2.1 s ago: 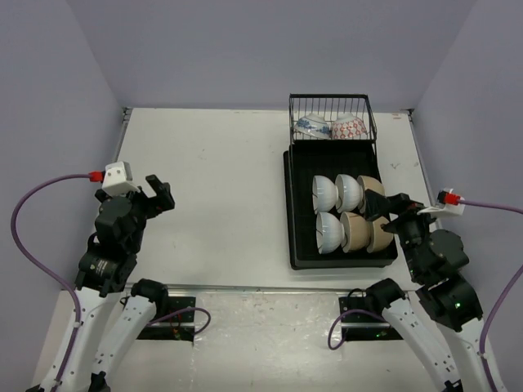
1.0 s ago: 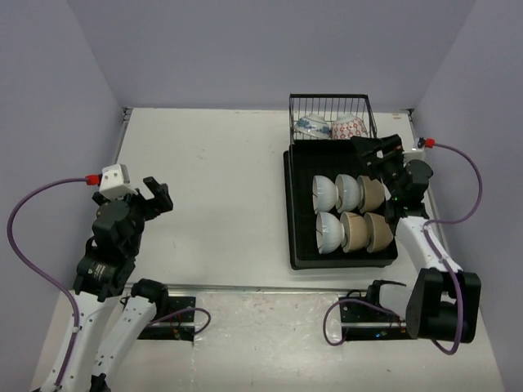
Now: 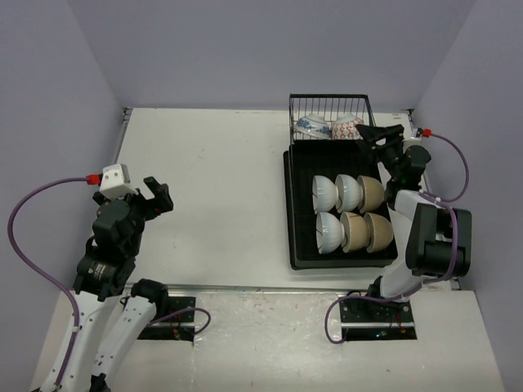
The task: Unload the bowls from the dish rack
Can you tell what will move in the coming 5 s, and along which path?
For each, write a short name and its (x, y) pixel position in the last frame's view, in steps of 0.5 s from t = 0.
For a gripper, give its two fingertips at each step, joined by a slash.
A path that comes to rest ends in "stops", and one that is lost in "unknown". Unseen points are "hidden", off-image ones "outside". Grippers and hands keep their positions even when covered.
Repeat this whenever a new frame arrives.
red-patterned bowl with blue interior: (349, 129) (349, 129) (349, 129) (349, 129) (348, 128) (349, 125) (350, 122) (349, 120) (349, 118) (344, 108) (339, 97)
robot's right gripper: (358, 125)/(358, 139) (356, 123)/(356, 136) (355, 125)/(353, 135) (354, 125)/(352, 131) (356, 125)/(354, 128) (355, 124)/(354, 125) (356, 122)/(355, 123) (355, 119)/(354, 120) (354, 115)/(354, 116) (357, 106)/(357, 106) (359, 95)/(359, 95)

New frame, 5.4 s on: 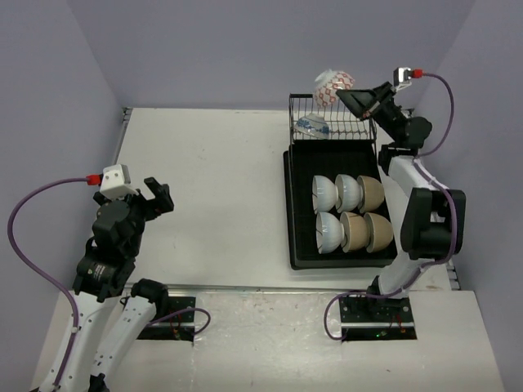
red-patterned bowl with blue interior: (334, 88) (283, 127) (241, 162) (244, 177) stops
robot's left gripper: (134, 193)/(166, 185) (134, 193)/(166, 185) (132, 194)/(165, 185) (131, 194)/(163, 184) (130, 194)/(162, 185) (174, 182)/(199, 175) (292, 174)/(308, 161) (317, 148)/(332, 131) (310, 143)/(323, 127) (307, 136)/(319, 120) (307, 132)/(315, 118)
robot's right gripper: (337, 92)/(337, 92) (245, 128)/(245, 128) (227, 175)/(228, 174) (233, 191)/(241, 181) (231, 171)/(255, 154) (314, 139)/(339, 146) (389, 159)/(414, 171) (382, 171)/(409, 182) stops

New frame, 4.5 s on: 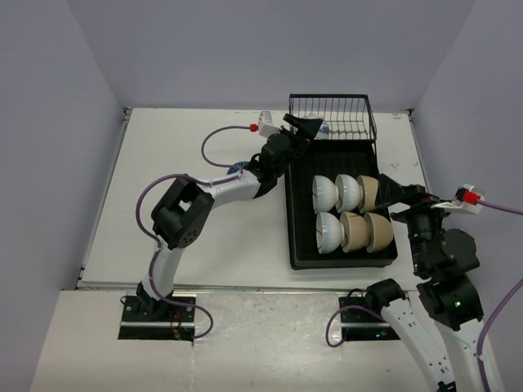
blue and white floral bowl: (312, 127) (312, 127) (312, 127) (312, 127) (313, 125) (313, 123) (312, 118) (313, 113) (300, 98) (283, 77) (248, 140)
robot's left gripper: (308, 136)/(320, 120) (307, 132)/(316, 118) (307, 130)/(313, 119) (308, 128)/(311, 121) (313, 125)/(314, 124) (314, 119)/(315, 118) (316, 114)/(316, 113) (317, 111)/(317, 111) (324, 100)/(324, 100) (307, 86)/(307, 86) (259, 146)/(259, 147)
robot's right gripper: (383, 174)/(411, 184) (381, 174)/(409, 183) (379, 174)/(407, 183) (377, 175)/(405, 182) (374, 175)/(402, 182) (372, 176)/(401, 181) (373, 176)/(401, 181) (371, 177)/(399, 181) (371, 177)/(399, 181) (371, 177)/(399, 181) (364, 176)/(393, 179)

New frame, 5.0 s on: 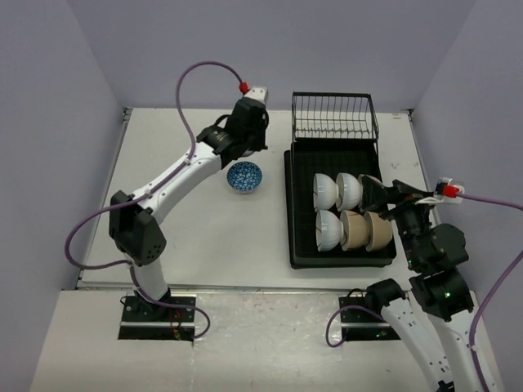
blue and white floral bowl: (248, 139) (247, 154) (246, 166) (245, 170) (245, 174) stops
robot's left gripper: (260, 139)/(261, 139) (250, 175)/(251, 176) (258, 175)/(258, 175) (254, 179)/(255, 180) (255, 184)/(256, 184) (248, 178)/(258, 187) (245, 170)/(261, 183) (243, 164)/(261, 178) (242, 169)/(259, 182) (241, 171)/(258, 184) (233, 149)/(261, 160)
robot's right gripper: (365, 176)/(394, 179) (359, 177)/(389, 179) (356, 178)/(385, 179) (354, 180)/(383, 180) (353, 180)/(382, 180) (351, 180)/(380, 179) stops

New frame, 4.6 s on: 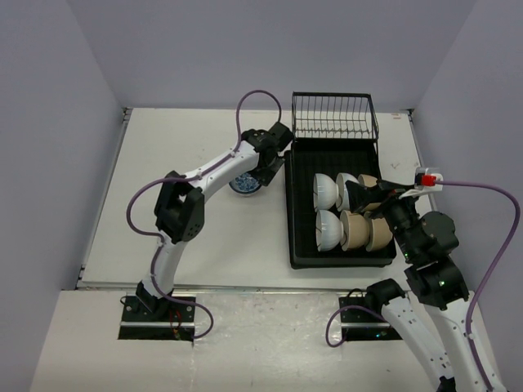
robot's left gripper: (240, 169)/(258, 181) (227, 146)/(258, 154) (266, 156)/(286, 157) (302, 178)/(316, 169) (311, 184)/(322, 177) (320, 186)/(326, 181) (326, 186)/(328, 184) (331, 188)/(331, 187) (328, 187)/(328, 187) (325, 186)/(325, 186) (324, 186)/(324, 185)

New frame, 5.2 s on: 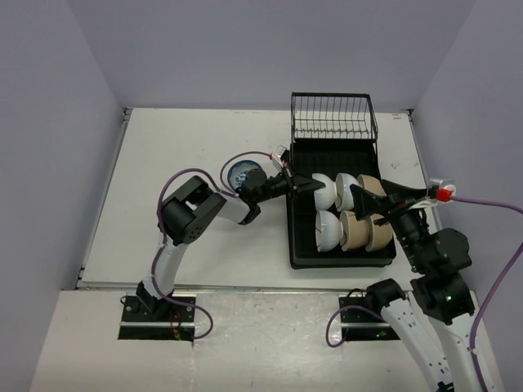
plain white bowl: (324, 192) (326, 190) (326, 190) (326, 189) (325, 185) (322, 181) (285, 138) (194, 164) (172, 183) (189, 185) (193, 183)
robot's left gripper: (324, 185)/(324, 185) (326, 182)/(326, 182) (326, 181)/(326, 181) (325, 180)/(325, 180) (324, 177)/(324, 177) (321, 172)/(321, 172) (300, 136)/(300, 137) (186, 151)/(186, 151) (187, 182)/(188, 182) (210, 181)/(211, 181) (201, 184)/(217, 183)
robot's right gripper: (353, 184)/(381, 179) (352, 184)/(380, 179) (351, 184)/(379, 179) (350, 185)/(378, 179) (350, 185)/(378, 179) (350, 185)/(378, 179) (350, 184)/(378, 179) (348, 183)/(376, 178) (340, 185)/(367, 179) stops

